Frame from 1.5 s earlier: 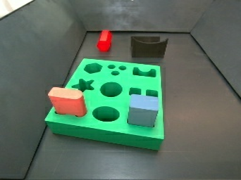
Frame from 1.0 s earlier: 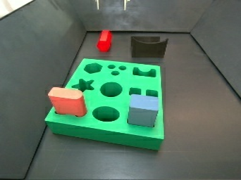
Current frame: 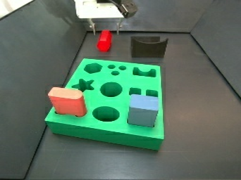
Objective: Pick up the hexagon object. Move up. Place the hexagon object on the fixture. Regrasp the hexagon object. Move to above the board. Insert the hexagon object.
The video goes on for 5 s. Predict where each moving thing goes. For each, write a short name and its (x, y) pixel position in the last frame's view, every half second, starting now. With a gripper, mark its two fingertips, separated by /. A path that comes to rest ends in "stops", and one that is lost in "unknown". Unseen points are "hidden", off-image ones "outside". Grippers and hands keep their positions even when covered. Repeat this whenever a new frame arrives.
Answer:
red hexagonal peg: (105, 41) (105, 41) (106, 41) (104, 40) (104, 36) (103, 23) (102, 10) (104, 2) (108, 0) hidden (142, 0)
gripper: (117, 34)/(97, 35) (117, 41)/(98, 41) (111, 41)/(103, 41) (109, 41)/(101, 41) (110, 37)/(101, 37) (110, 26)/(101, 27) (110, 12)/(100, 12) outside outside outside outside

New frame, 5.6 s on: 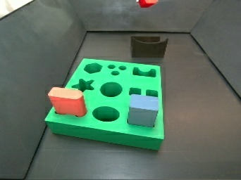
red hexagonal peg: (148, 0) (149, 2) (150, 15) (149, 31) (149, 36) (148, 37) stops
gripper: (153, 2)/(142, 3) (157, 3)/(146, 2) (154, 23)/(144, 22) (153, 40)/(143, 40) (153, 43)/(144, 43) (161, 35)/(140, 35) (165, 18)/(142, 18) (170, 5)/(144, 4) (173, 2)/outside (172, 2)/outside outside

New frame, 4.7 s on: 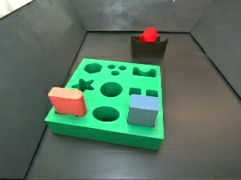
red hexagonal peg: (148, 38) (148, 38) (148, 38) (148, 38) (148, 38) (148, 38) (148, 38) (148, 33) (149, 23) (151, 5) hidden
gripper: (171, 1)/outside outside outside outside (162, 14)/(138, 13) (159, 31)/(137, 30) (159, 40)/(137, 40) (154, 40)/(142, 40) (155, 27)/(145, 27) (158, 4)/(147, 4) outside

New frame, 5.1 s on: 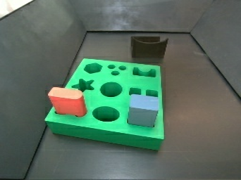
red hexagonal peg: hidden hidden (132, 0) (127, 0) (122, 0) (118, 1) (113, 7) (108, 13) (103, 21) (98, 30) (95, 38)
gripper: outside outside outside outside outside outside outside outside (112, 12)/(96, 10) (106, 27)/(92, 24) (102, 37)/(90, 34)

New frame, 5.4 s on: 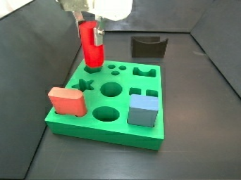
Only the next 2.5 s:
red hexagonal peg: (92, 44) (89, 47) (89, 50) (90, 51) (90, 51) (91, 56)
gripper: (97, 43)/(87, 39) (94, 47)/(84, 42) (93, 49)/(84, 44) (95, 51)/(85, 46) (95, 50)/(86, 45) (94, 54)/(85, 48)

